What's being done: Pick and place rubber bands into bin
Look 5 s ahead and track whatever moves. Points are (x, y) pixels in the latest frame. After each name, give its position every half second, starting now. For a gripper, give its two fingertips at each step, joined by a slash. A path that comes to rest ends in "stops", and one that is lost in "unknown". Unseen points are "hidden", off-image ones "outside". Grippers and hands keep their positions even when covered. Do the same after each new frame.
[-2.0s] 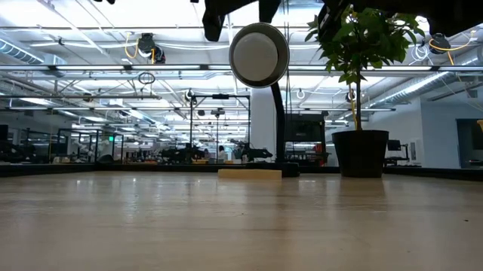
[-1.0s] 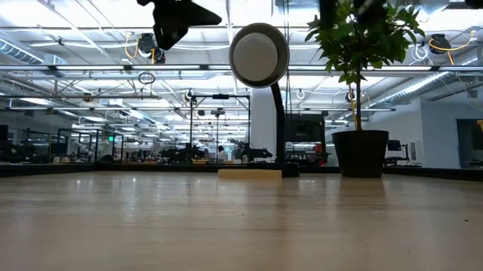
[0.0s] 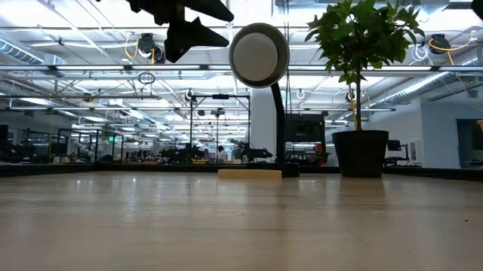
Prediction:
robot's left gripper: (228, 42)/(232, 18) (228, 43)/(233, 19) (229, 41)/(233, 17) (230, 42)/(234, 20) (230, 58)/(235, 54) (234, 103)/(236, 110) (233, 126)/(232, 137) (235, 149)/(235, 159) (236, 153)/(236, 162) (226, 164)/(225, 172) (225, 164)/(224, 171)
robot's right gripper: outside outside outside outside outside (456, 59)/(450, 81) (431, 65)/(431, 84) (419, 70)/(420, 86) stops

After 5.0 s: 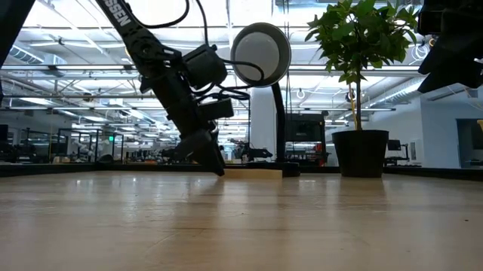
tan rubber band: (250, 174) (250, 174) (248, 174) (247, 174) (248, 154) (254, 106) (260, 57) (272, 34) (266, 39) (270, 40) (285, 38)
robot's left gripper: (225, 164)/(224, 171) (226, 165)/(225, 170) (226, 171)/(225, 176) (226, 177)/(226, 178) (212, 169)/(212, 169) (233, 82)/(233, 82) outside outside outside outside outside
robot's right gripper: (420, 72)/(421, 88) (420, 72)/(420, 88) (420, 72)/(420, 88) (420, 72)/(421, 88) (421, 73)/(421, 88) (422, 70)/(417, 85) (392, 8)/(380, 29) outside/(330, 14) (279, 3)/(278, 19) outside/(270, 12) outside/(270, 5)

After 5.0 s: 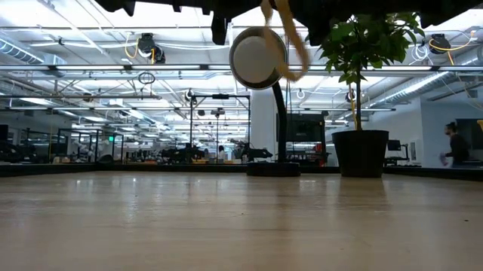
tan rubber band: (285, 38) (288, 36) (278, 38) (303, 36) (370, 33) hidden hidden hidden hidden hidden hidden
robot's left gripper: outside outside (277, 1)/outside (255, 14)/outside (236, 25)/(240, 1) (236, 26)/(240, 2) (236, 26)/(240, 2) (236, 26)/(240, 2) (236, 26)/(240, 2) (236, 26)/(239, 1) (214, 8)/outside
robot's right gripper: outside/(270, 5) outside (272, 1)/(272, 1) (294, 8)/(294, 8) outside outside outside outside outside outside outside

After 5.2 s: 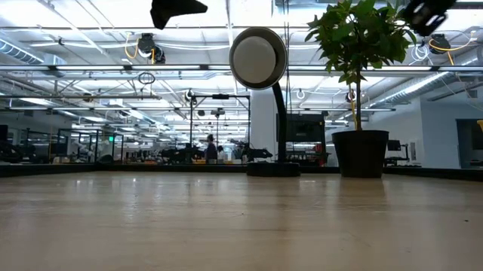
robot's left gripper: (209, 7)/outside outside outside (120, 21)/outside (120, 49)/(108, 28) (124, 66)/(113, 46) (124, 72)/(113, 54) stops
robot's right gripper: outside outside/(354, 0) outside/(355, 7) outside/(363, 18) (392, 2)/(376, 21) (399, 9)/(382, 28) (388, 38)/(375, 53) stops

